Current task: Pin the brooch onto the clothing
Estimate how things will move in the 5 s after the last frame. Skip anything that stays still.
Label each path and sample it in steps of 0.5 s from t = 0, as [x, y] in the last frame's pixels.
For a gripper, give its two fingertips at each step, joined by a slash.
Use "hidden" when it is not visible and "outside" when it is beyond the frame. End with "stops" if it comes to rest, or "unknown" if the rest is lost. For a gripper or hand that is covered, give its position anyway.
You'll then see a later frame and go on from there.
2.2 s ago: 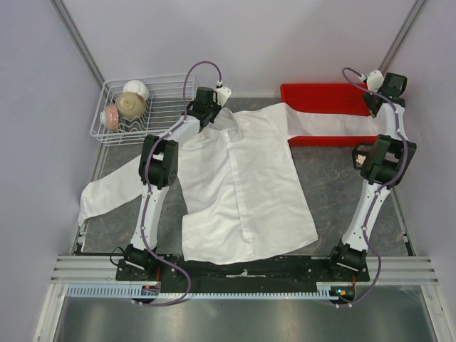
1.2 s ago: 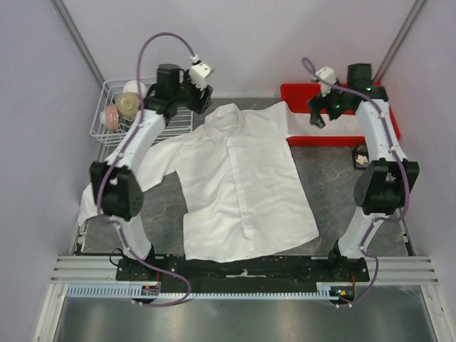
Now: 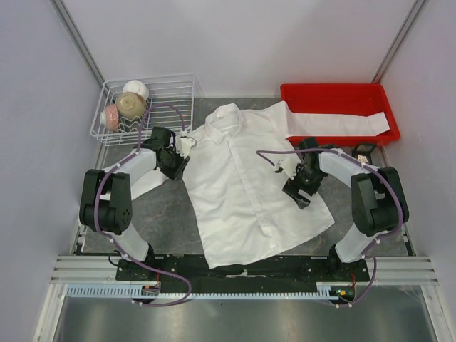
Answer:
robot's left gripper: [178, 175]/[182, 177] [182, 151]/[194, 162] [186, 144]/[198, 157] [192, 143]/[203, 154] [193, 143]/[204, 153] [194, 143]/[205, 153] [194, 143]/[205, 153] [195, 144]/[205, 153] [195, 144]/[205, 153] [192, 146]/[204, 157] [210, 160]/[214, 181]
robot's right gripper: [300, 207]/[309, 191] [321, 161]/[341, 148] [372, 163]/[394, 165] [362, 157]/[380, 159] [354, 161]/[371, 162] [353, 161]/[371, 162] [354, 158]/[368, 159] [354, 158]/[364, 159] [356, 155]/[365, 155] [346, 166]/[356, 165] [290, 171]/[294, 165]

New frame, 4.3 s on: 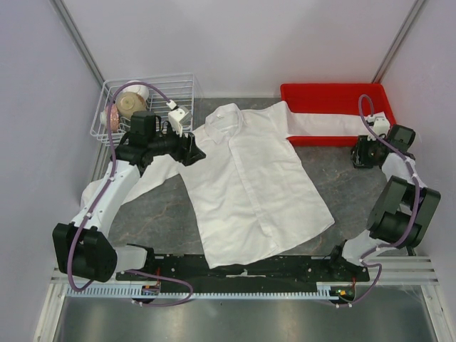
gold brooch: hidden hidden [247, 197] [244, 199] [244, 203] [243, 202] [246, 200] [247, 200] [245, 196] [244, 192] [241, 187]
robot's left gripper: [194, 145]/[205, 155] [193, 145]/[202, 163] [232, 189]/[229, 207] [243, 195]/[240, 207] [243, 200]/[242, 204] [242, 204]/[242, 204] [242, 196]/[242, 196] [244, 195]/[244, 195] [245, 195]/[245, 195] [238, 183]/[239, 186] [235, 186]/[235, 193]
robot's right gripper: [353, 158]/[362, 158] [320, 168]/[327, 164] [256, 194]/[258, 187] [245, 207]/[245, 200] [244, 208]/[244, 201] [244, 209]/[244, 198] [257, 185]/[260, 169] [253, 196]/[253, 184] [247, 201]/[246, 195] [244, 194]/[244, 194] [241, 184]/[241, 184]

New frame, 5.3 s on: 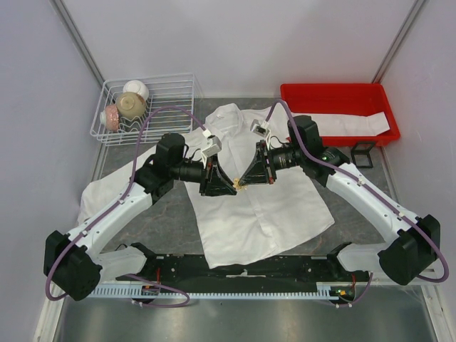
robot's left gripper: [236, 188]/[237, 192] [237, 189]/[237, 189] [236, 193]/[236, 193] [236, 193]/[236, 193] [237, 193]/[237, 193] [238, 194]/[238, 194] [238, 192]/[238, 192] [237, 191]/[237, 191] [234, 193]/[234, 193] [229, 180]/[229, 180] [232, 183]/[232, 183]
robot's right gripper: [239, 182]/[239, 182] [239, 185]/[239, 183] [243, 187]/[243, 186] [243, 193]/[244, 184] [240, 193]/[241, 180] [238, 192]/[240, 180] [238, 187]/[240, 183] [241, 186]/[243, 177] [249, 186]/[250, 171] [253, 181]/[255, 162] [244, 188]/[243, 175]

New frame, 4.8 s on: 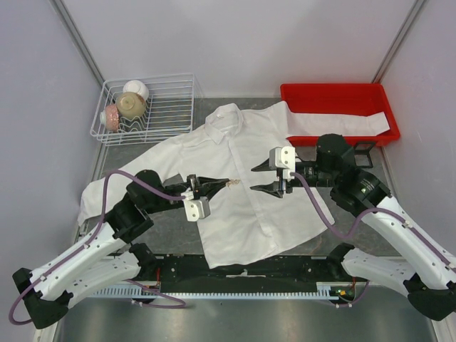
gold brooch: [233, 182] [235, 185] [236, 185] [237, 181] [246, 168] [248, 177] [243, 188] [241, 191] [242, 195] [243, 201] [240, 183]
robot's left gripper: [230, 181]/[230, 181] [232, 184]/[232, 184] [233, 184]/[233, 184] [233, 186]/[233, 186] [216, 170]/[220, 188] [226, 176]/[225, 183] [233, 185]/[232, 187] [236, 187]/[235, 188] [236, 189]/[235, 191] [240, 200]/[240, 201] [237, 187]/[237, 187]
robot's right gripper: [251, 186]/[251, 169] [241, 188]/[240, 179] [237, 187]/[237, 181] [236, 185]/[236, 185] [250, 168]/[250, 168] [249, 185]/[249, 185] [245, 192]/[245, 192] [242, 195]/[242, 195] [245, 200]/[245, 200] [244, 205]/[244, 205] [253, 189]/[251, 178]

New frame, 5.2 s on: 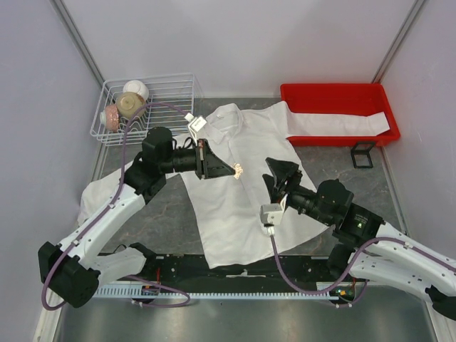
gold brooch: [238, 170] [229, 149] [227, 150] [227, 150] [228, 150] [229, 150] stops
robot's left gripper: [235, 171]/[235, 171] [227, 149]/[227, 149] [224, 149]/[224, 149] [224, 150]/[224, 150] [225, 150]/[225, 150] stops
robot's right gripper: [262, 175]/[265, 160] [250, 164]/[255, 153] [232, 166]/[235, 159] [229, 162]/[231, 158] [230, 161]/[231, 157] [230, 160]/[230, 159] [231, 157]/[231, 157] [237, 153]/[240, 148] [232, 160]/[234, 153] [232, 156]/[233, 153] [233, 153]/[233, 153]

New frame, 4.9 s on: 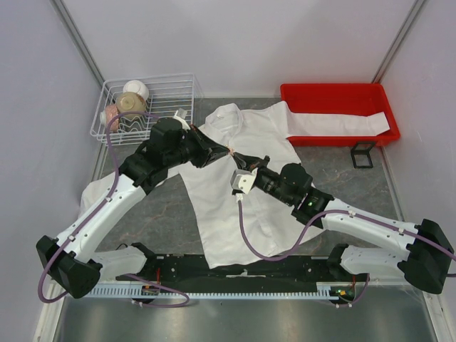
gold brooch: [231, 150] [231, 129] [231, 116] [228, 121] [228, 125] [221, 123] [218, 159] [219, 168] [219, 177] [218, 178] [217, 172]
robot's left gripper: [228, 150]/[228, 150] [185, 118]/[196, 116] [213, 127]/[214, 135] [225, 126]/[224, 137] [227, 122]/[226, 127] [220, 124]/[220, 124] [217, 161]/[217, 161] [220, 183]/[220, 183] [220, 190]/[220, 190] [214, 171]/[214, 183] [211, 164]/[211, 172]
robot's right gripper: [233, 154]/[233, 154] [245, 120]/[245, 120] [238, 120]/[238, 120] [236, 126]/[236, 126] [233, 131]/[233, 131] [237, 145]/[244, 130] [238, 155]/[241, 136] [230, 188]/[226, 172] [223, 190]/[222, 187] [221, 180]/[221, 180] [219, 171]/[219, 171]

